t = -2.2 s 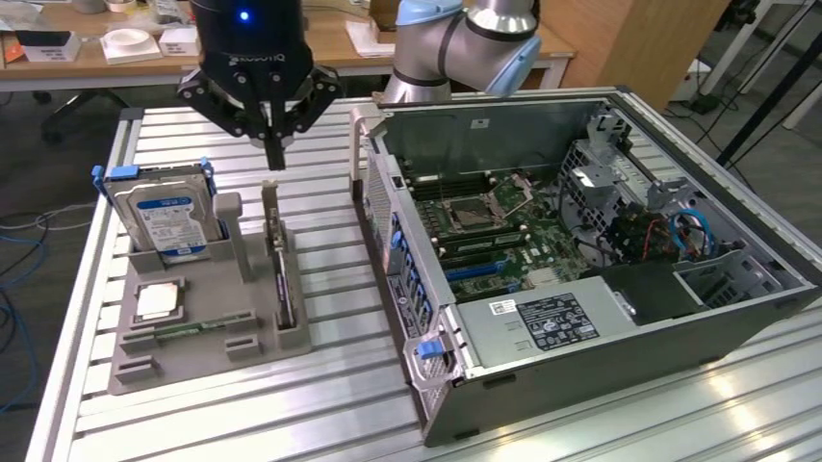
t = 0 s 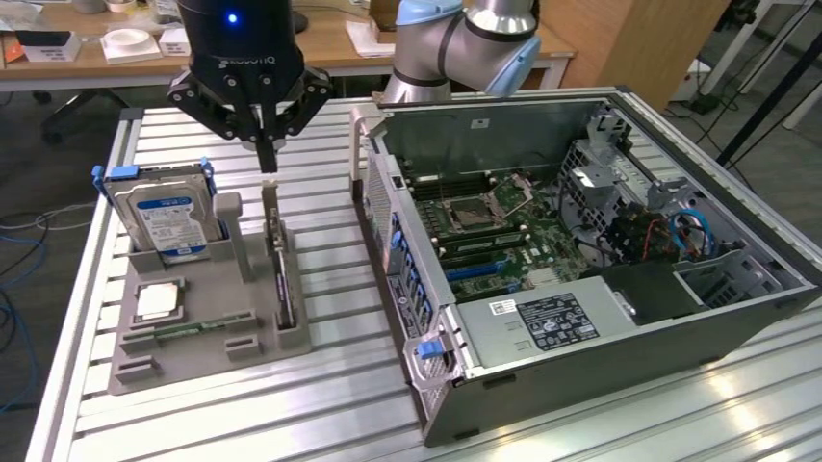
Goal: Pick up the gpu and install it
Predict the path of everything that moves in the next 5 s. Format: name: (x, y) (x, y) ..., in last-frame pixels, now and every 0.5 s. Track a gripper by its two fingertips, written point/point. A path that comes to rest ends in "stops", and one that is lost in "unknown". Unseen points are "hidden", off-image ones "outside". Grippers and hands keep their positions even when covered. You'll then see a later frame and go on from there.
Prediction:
black two-finger gripper: (266, 172)/(274, 172) (257, 172)/(281, 171) (249, 172)/(289, 169) (240, 172)/(297, 168) (239, 172)/(298, 168) (239, 173)/(298, 169) (240, 175)/(298, 171) (240, 177)/(299, 173) (240, 179)/(299, 176) stops

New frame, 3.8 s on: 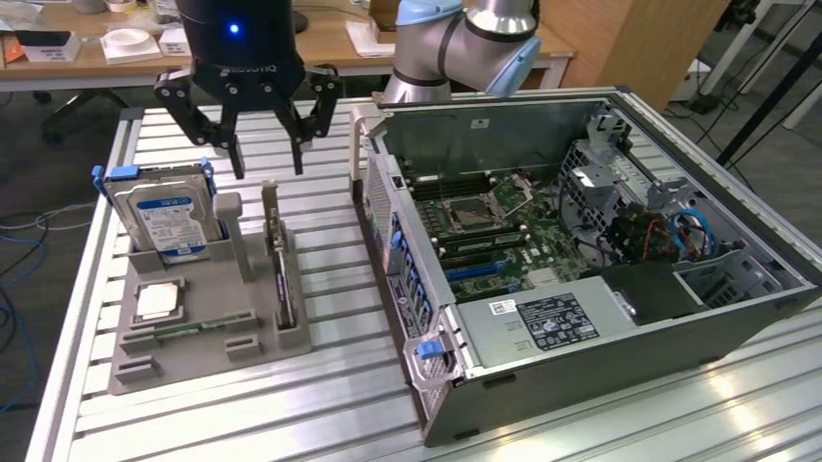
black two-finger gripper: (240, 178)/(299, 175) (241, 181)/(299, 177) (241, 183)/(299, 179) (242, 186)/(299, 182) (242, 189)/(300, 185) (243, 191)/(300, 188) (244, 194)/(300, 190) (244, 197)/(301, 193) (245, 199)/(301, 195) stops

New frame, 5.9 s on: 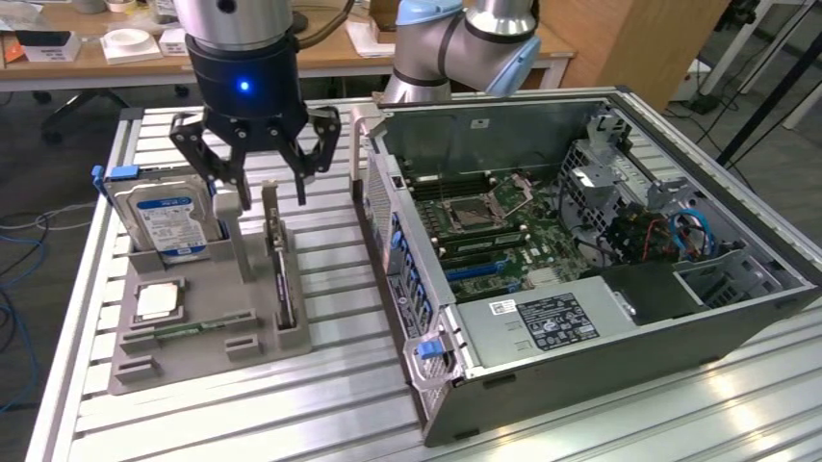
black two-finger gripper: (247, 209)/(302, 204) (247, 212)/(302, 207) (248, 214)/(303, 209) (249, 217)/(303, 212) (249, 219)/(303, 214) (250, 221)/(303, 216) (250, 223)/(303, 218) (251, 225)/(303, 220) (251, 227)/(303, 222) stops

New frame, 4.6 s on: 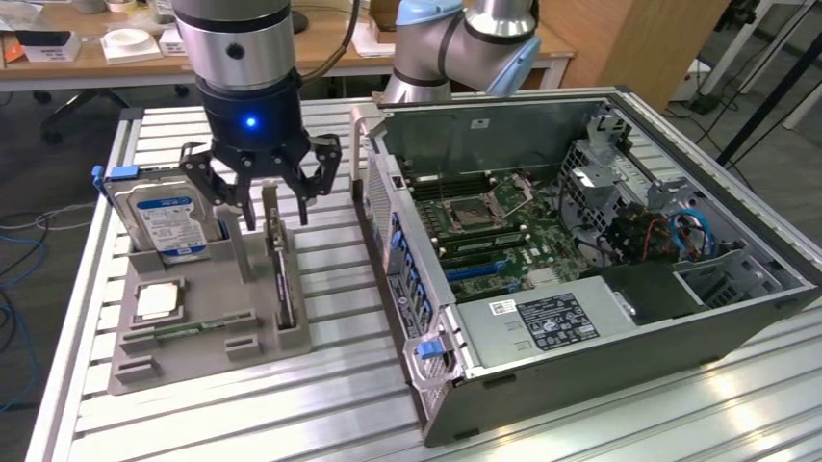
black two-finger gripper: (252, 230)/(303, 225) (252, 232)/(304, 227) (253, 234)/(304, 229) (253, 236)/(304, 231) (253, 238)/(304, 233) (254, 240)/(304, 235) (254, 242)/(305, 237) (255, 244)/(306, 239) stops

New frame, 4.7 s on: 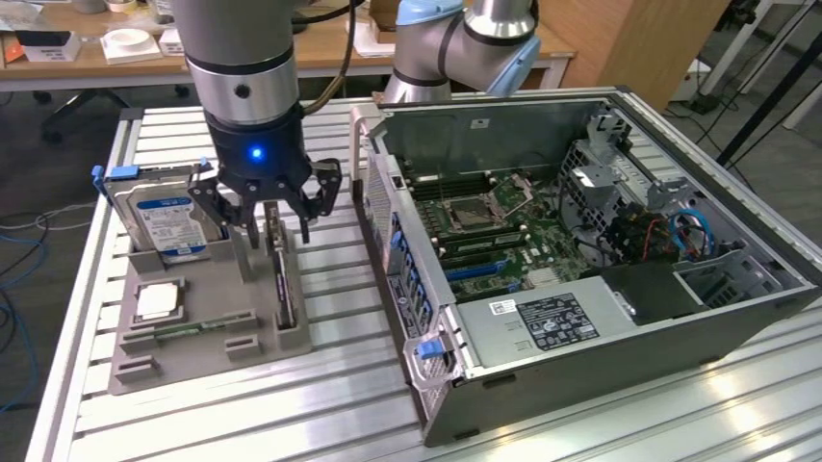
black two-finger gripper: (256, 248)/(306, 243) (255, 250)/(305, 245) (253, 253)/(303, 248) (252, 255)/(302, 250) (251, 258)/(300, 252) (250, 258)/(299, 253) (250, 259)/(300, 253) (250, 261)/(300, 255) (251, 263)/(301, 258) stops

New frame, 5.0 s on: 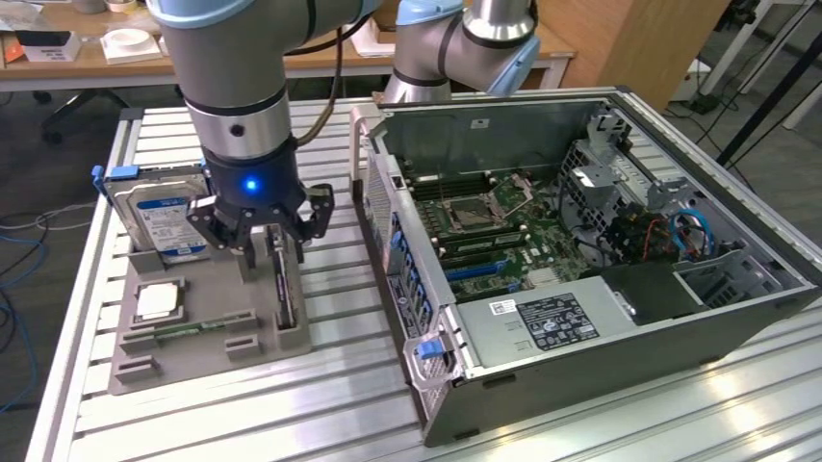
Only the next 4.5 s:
black two-finger gripper: (252, 268)/(301, 263) (253, 271)/(301, 265) (253, 272)/(301, 267) (254, 274)/(301, 268) (255, 277)/(302, 270) (255, 278)/(302, 273) (256, 280)/(302, 273) stops

